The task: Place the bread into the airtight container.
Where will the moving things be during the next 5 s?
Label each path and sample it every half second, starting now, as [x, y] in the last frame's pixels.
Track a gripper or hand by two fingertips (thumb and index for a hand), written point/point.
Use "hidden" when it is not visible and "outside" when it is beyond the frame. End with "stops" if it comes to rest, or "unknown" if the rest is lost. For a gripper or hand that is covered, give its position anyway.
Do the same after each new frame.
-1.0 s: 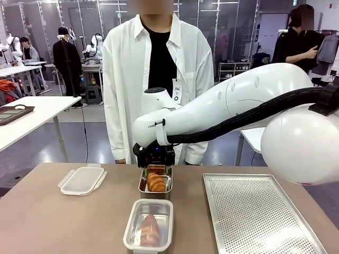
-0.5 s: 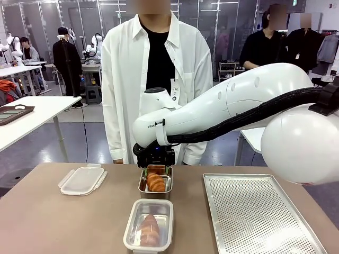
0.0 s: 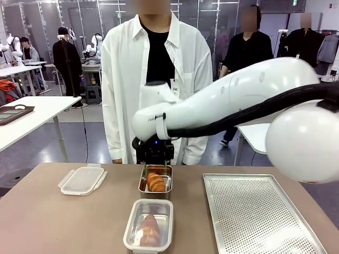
translucent plastic lid: [83, 180] [92, 173] [102, 165] [116, 164] [138, 171] [156, 178] stops
human hand on the left: [123, 168]/[120, 174] [124, 159]/[120, 164] [124, 150]/[120, 154] [128, 150]/[122, 154] [135, 164]/[128, 170] [143, 176]/[135, 184] [150, 181]/[145, 189] [158, 185]/[155, 195] [147, 186]/[143, 193] [112, 156]/[111, 161] [113, 157]/[110, 161]
human hand on the right: outside outside outside [159, 148]/[161, 157] [164, 165]/[171, 173] [167, 177]/[176, 184] [161, 173]/[166, 180] [155, 169]/[156, 175] [153, 137]/[156, 159] [197, 145]/[200, 149] [195, 149]/[197, 153]
robot's right gripper: [165, 169]/[146, 170] [178, 137]/[156, 136] [243, 113]/[219, 112] [330, 82]/[305, 79] outside/[317, 72] stops

